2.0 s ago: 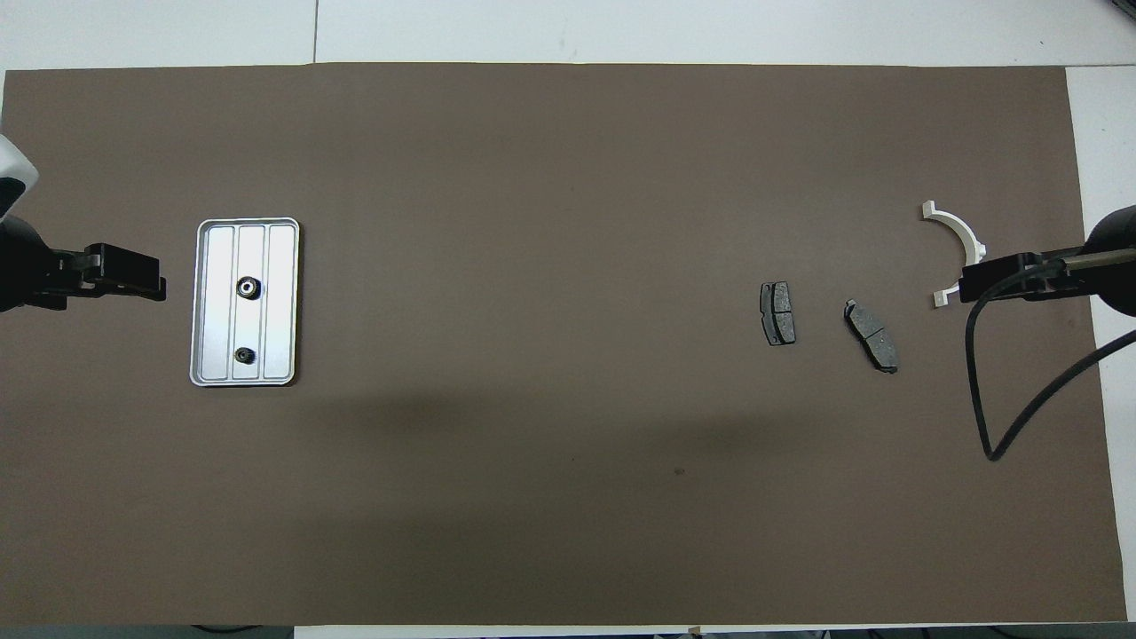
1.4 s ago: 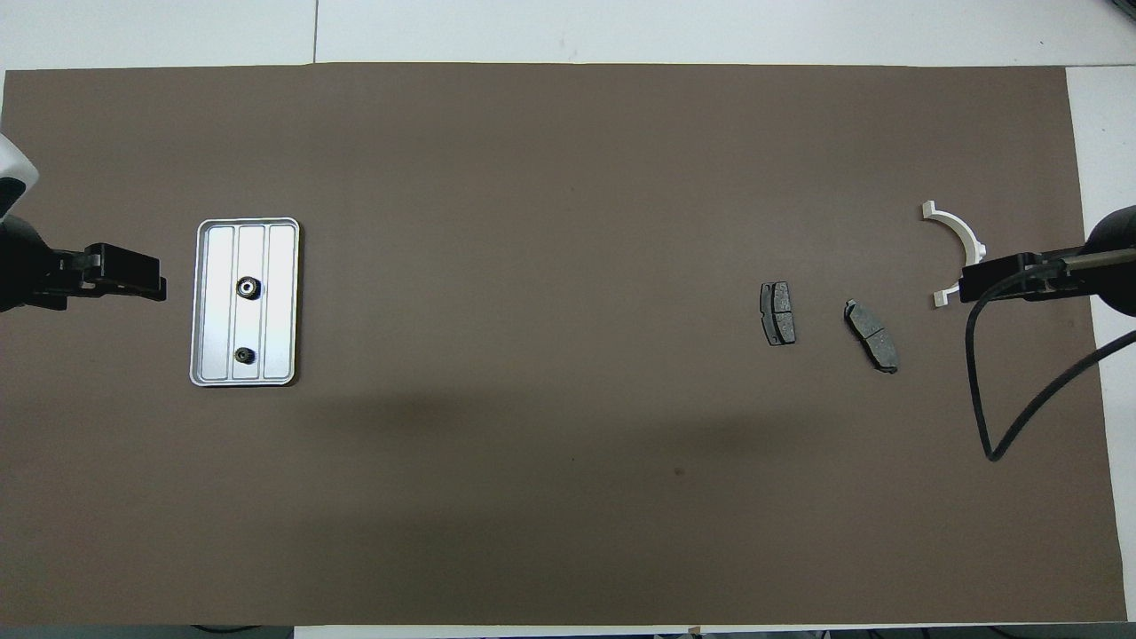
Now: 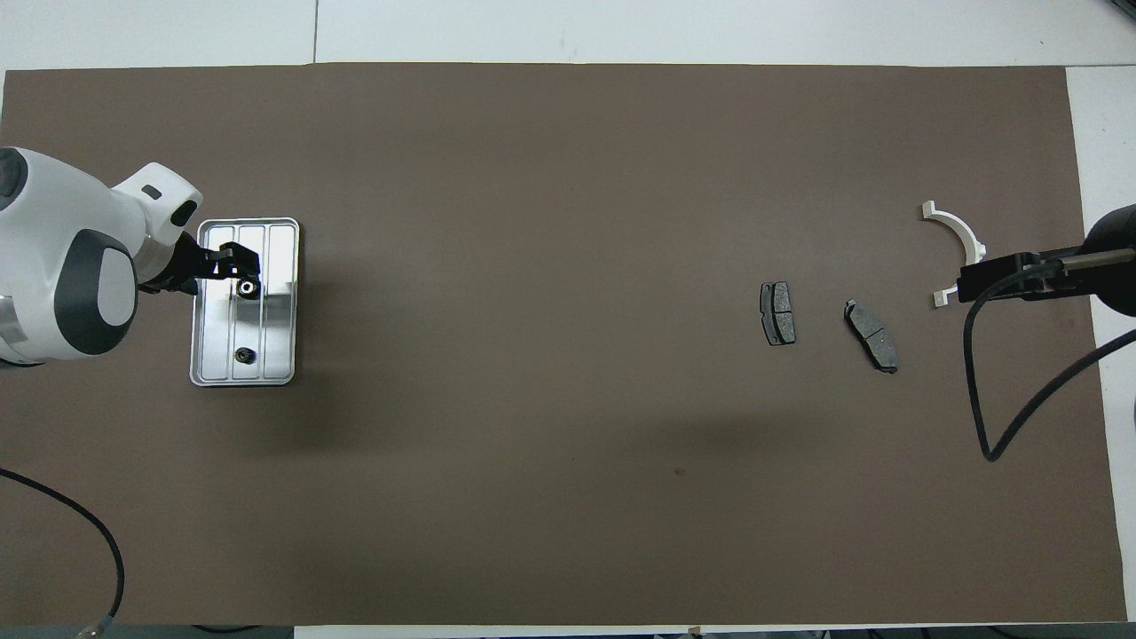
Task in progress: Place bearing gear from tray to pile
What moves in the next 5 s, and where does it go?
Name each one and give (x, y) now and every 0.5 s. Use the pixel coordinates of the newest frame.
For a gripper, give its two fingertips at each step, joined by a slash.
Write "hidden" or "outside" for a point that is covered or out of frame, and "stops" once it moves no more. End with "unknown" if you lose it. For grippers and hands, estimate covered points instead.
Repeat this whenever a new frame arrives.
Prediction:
larger black bearing gear: (249, 286) (249, 286) (249, 286) (252, 287) (260, 266) (504, 247) (500, 270) (479, 282) (479, 282) hidden hidden
robot's left gripper: (250, 276)/(193, 288) (259, 279)/(209, 291) (259, 283)/(216, 294) (252, 287)/(230, 292) (331, 237)/(309, 247) (486, 260)/(466, 271) (491, 278)/(468, 290) (429, 273)/(368, 296) (285, 334)/(221, 339) (256, 346)/(199, 350) (264, 348)/(207, 356)
robot's right gripper: (1070, 282)/(968, 289) (1069, 282)/(967, 289) (1068, 283)/(966, 289) (1057, 283)/(958, 288) (904, 285)/(819, 286) (856, 280)/(779, 276) (859, 279)/(781, 275) (805, 290)/(731, 274) (647, 310)/(583, 282) (566, 296)/(507, 270) (542, 288)/(486, 262)

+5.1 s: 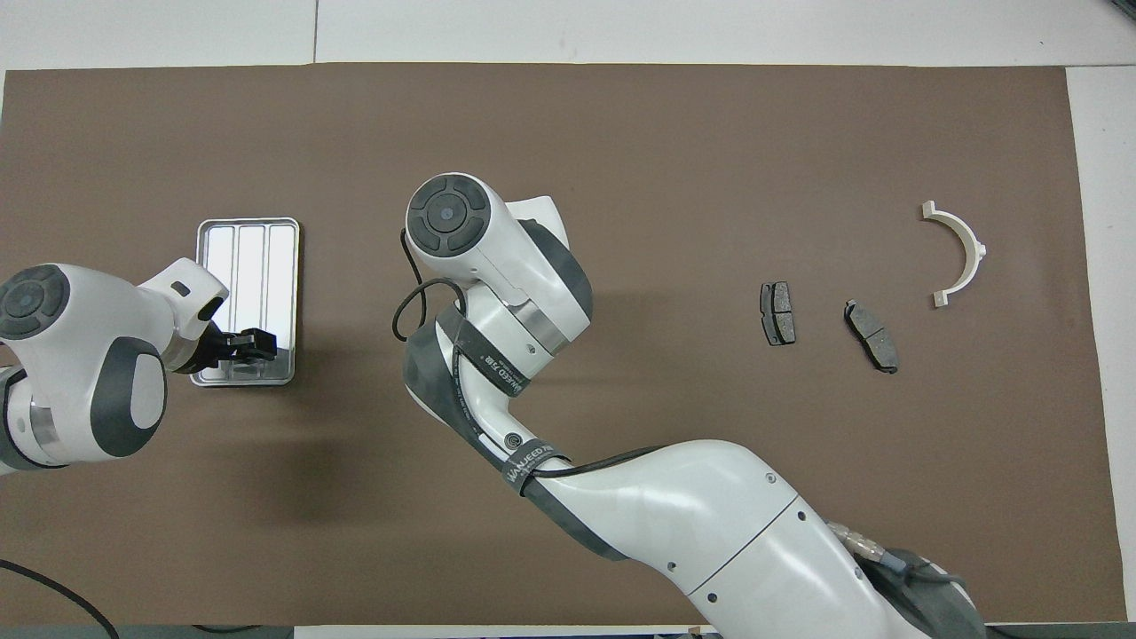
smaller black bearing gear: (243, 355) (244, 355) (243, 345) (226, 314) (227, 311) (263, 301) (402, 276) (510, 260) (504, 270) (497, 281) (493, 288)
robot's left gripper: (263, 349)/(210, 357) (255, 353)/(224, 358) (237, 341)/(222, 343) (221, 320)/(204, 324) (224, 320)/(207, 324) (231, 304)/(215, 308) (359, 264)/(343, 271) (500, 274)/(486, 282) (499, 283)/(485, 290) (500, 279)/(463, 296) (317, 234)/(247, 264)
robot's right gripper: (535, 287)/(478, 261) (509, 291)/(452, 267) (515, 296)/(461, 273) (506, 292)/(467, 276) (495, 287)/(474, 278) (512, 288)/(491, 280) (670, 219)/(640, 217) (854, 162)/(826, 165) (862, 173)/(839, 176) (856, 177)/(833, 181) (859, 178)/(816, 185)

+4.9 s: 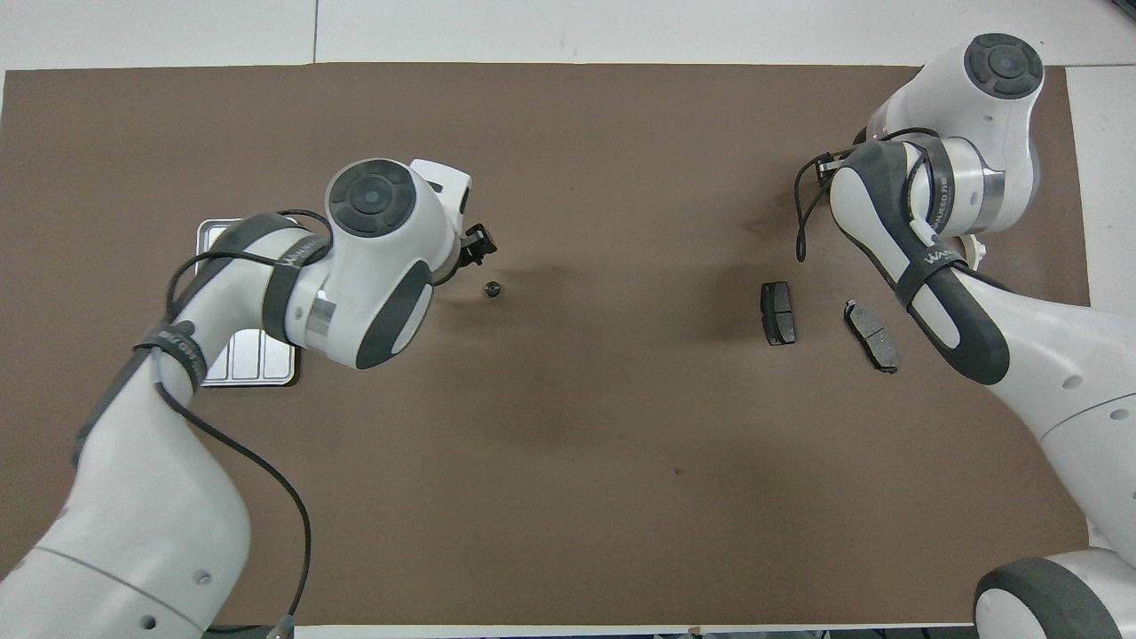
robot's left gripper: (382, 233)/(317, 263) (200, 269)/(117, 293) (149, 301)/(61, 321) (151, 304)/(61, 322) (145, 296)/(49, 312) (126, 292)/(26, 310) stops
robot's right gripper: (855, 180)/(824, 185) (797, 196)/(727, 198) (579, 289)/(512, 268) (525, 299)/(465, 278) (527, 305)/(470, 287) (519, 302)/(477, 289) (517, 290)/(481, 277) (515, 291)/(480, 278) (512, 291)/(480, 280) (502, 288)/(488, 283) (573, 250)/(557, 248)

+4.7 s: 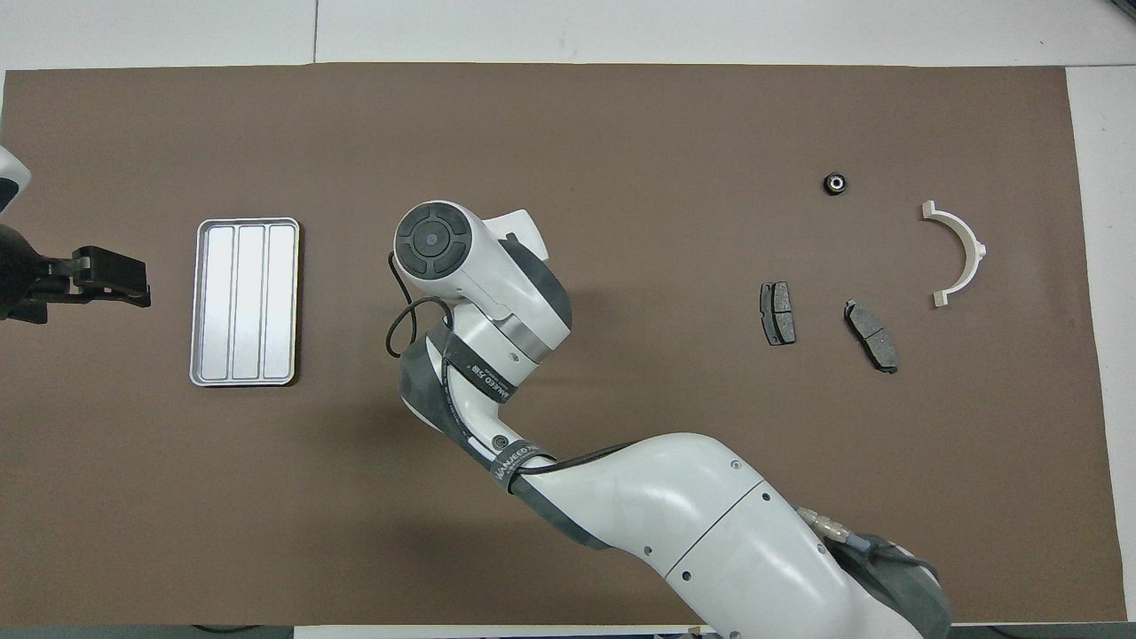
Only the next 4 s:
robot's right gripper: (503, 288)/(489, 283) (663, 201)/(646, 201) (780, 180)/(765, 181) (788, 193)/(773, 194) (818, 179)/(757, 186) (853, 164)/(788, 169) (937, 196)/(855, 202) (1028, 298)/(925, 302) (1047, 309)/(943, 311)

